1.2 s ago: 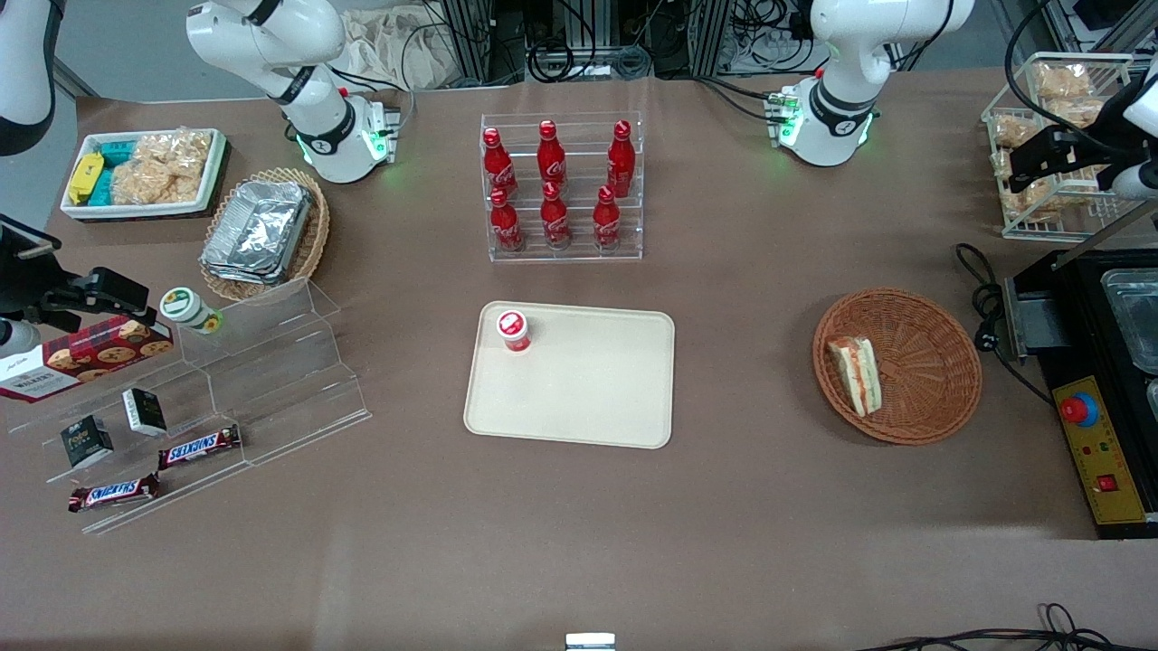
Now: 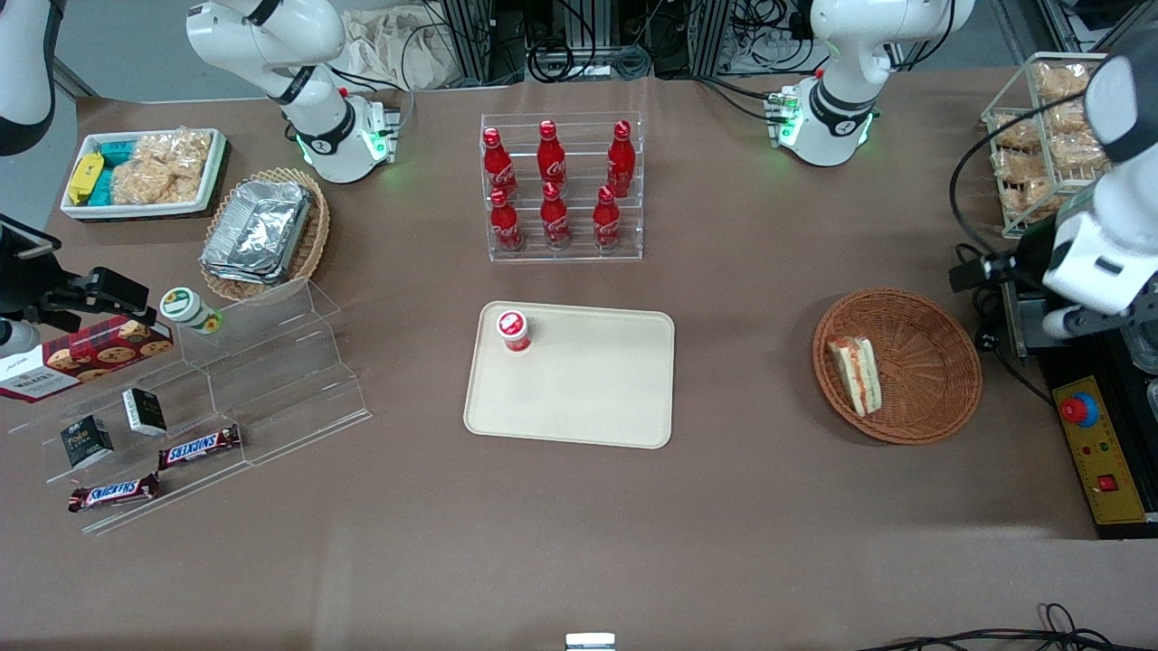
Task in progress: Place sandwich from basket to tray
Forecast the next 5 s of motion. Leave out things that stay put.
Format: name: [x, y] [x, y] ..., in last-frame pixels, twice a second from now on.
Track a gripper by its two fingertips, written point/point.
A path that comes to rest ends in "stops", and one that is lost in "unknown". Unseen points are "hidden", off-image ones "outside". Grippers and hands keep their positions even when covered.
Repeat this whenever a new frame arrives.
wrapped triangular sandwich: [856, 374] [856, 374] [856, 374] [856, 374] [855, 373] [864, 351] [851, 283] [762, 237] [672, 291] [648, 345] hidden
gripper: [958, 300]/[1022, 284] [906, 359]/[958, 339] [854, 375]/[899, 353] [840, 375]/[884, 358] [856, 372]/[870, 366] [870, 340]/[880, 336] [865, 261]/[877, 257] [746, 181]/[758, 177] [658, 272]/[668, 268] [635, 346]/[643, 343] [631, 371]/[639, 368]

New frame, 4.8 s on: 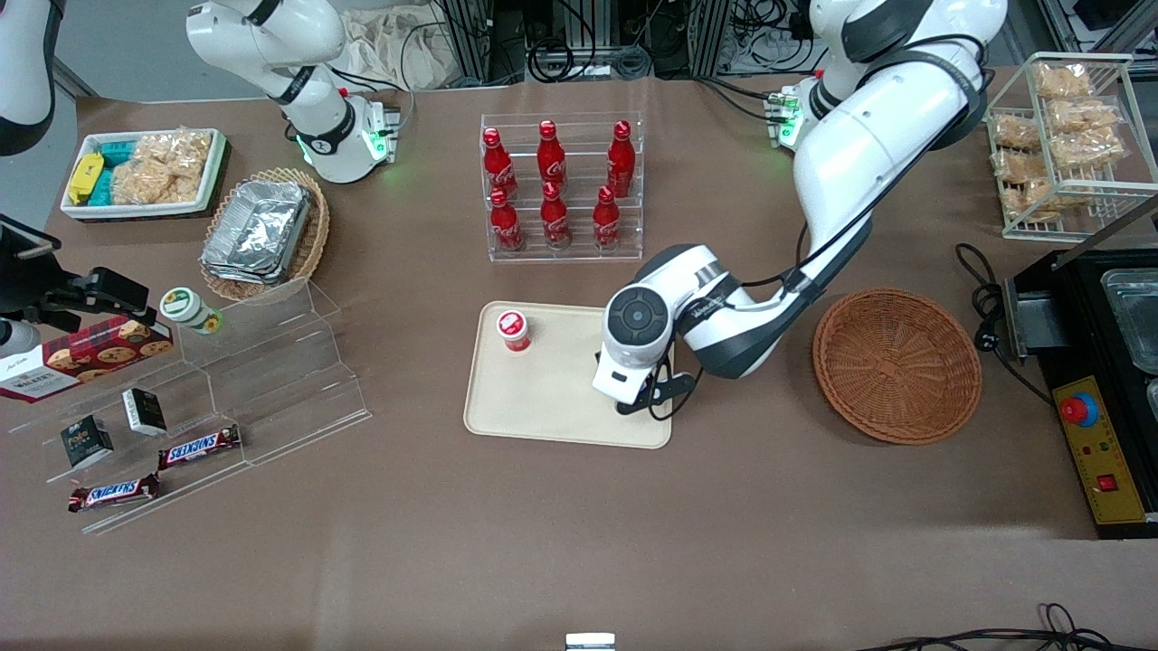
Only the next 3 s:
gripper: [633, 365]/[641, 362] [624, 377]/[642, 369] [626, 370]/[674, 341] [707, 353]/[758, 314] [810, 336]/[870, 305] [927, 295]/[996, 275] [1001, 245]/[1074, 233]

